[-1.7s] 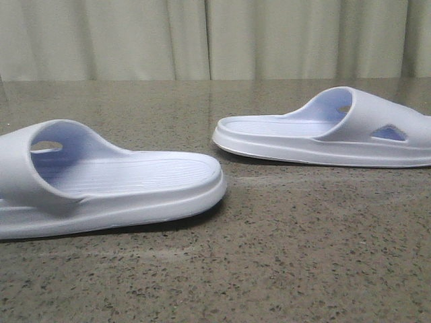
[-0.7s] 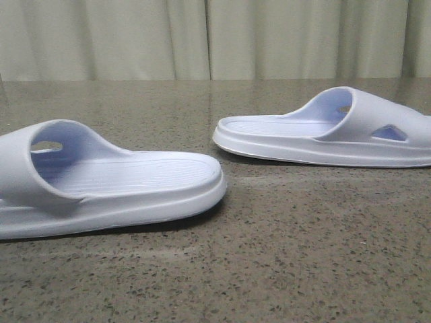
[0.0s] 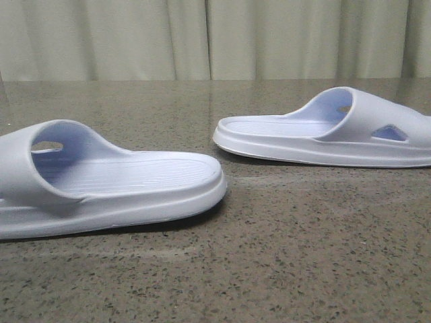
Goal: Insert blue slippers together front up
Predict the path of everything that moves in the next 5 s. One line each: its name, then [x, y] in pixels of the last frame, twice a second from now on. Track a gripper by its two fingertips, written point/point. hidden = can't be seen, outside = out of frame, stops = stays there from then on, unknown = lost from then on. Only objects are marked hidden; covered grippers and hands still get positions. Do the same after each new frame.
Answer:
light blue slipper: [96, 183] [99, 182] [105, 160] [112, 124] [117, 59] [119, 46] stops

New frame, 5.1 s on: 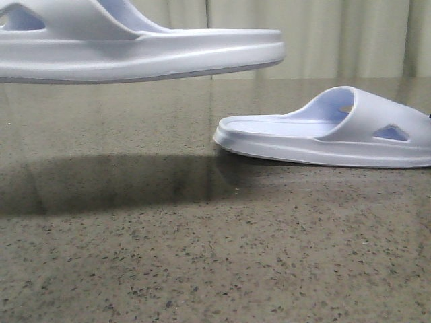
light blue slipper: [119, 47] [119, 47] [119, 47] [119, 47] [123, 47] [131, 39] [124, 27] [112, 15] [135, 11] [167, 26] [153, 41]
light blue slipper: [331, 132] [331, 132] [319, 129] [332, 84] hidden hidden hidden hidden hidden hidden [188, 4]
right gripper: outside [422, 46]/[420, 113] [403, 55]/[416, 128] [417, 47]/[425, 71] outside outside outside outside outside outside outside

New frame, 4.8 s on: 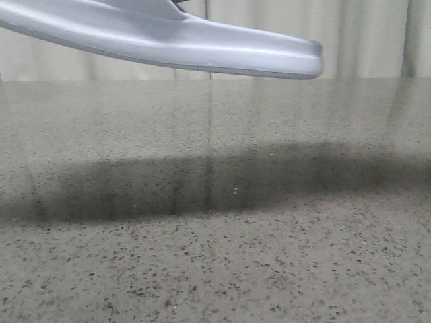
light blue slipper: [158, 39] [145, 44] [128, 57] [112, 64] [124, 56] [153, 41] [169, 34] [178, 31] [175, 73] [172, 115] [172, 132]
light blue slipper: [179, 1] [201, 7] [241, 20] [217, 34] [232, 27] [277, 12] hidden hidden hidden [255, 98] [256, 104]
right gripper: outside outside [364, 0]/[372, 8] [322, 26]/[335, 44] [335, 15]/[347, 29] outside outside outside outside outside outside

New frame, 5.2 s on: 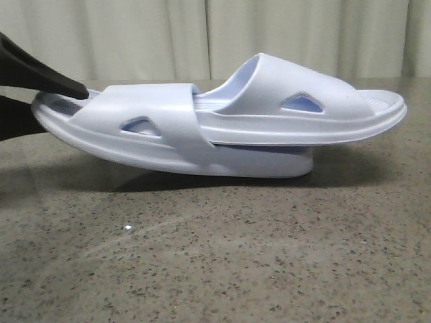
light blue slipper: [172, 135] [172, 147] stops
left gripper: [86, 94]/[69, 122] [84, 98]/[63, 141] outside outside outside outside outside outside outside outside outside

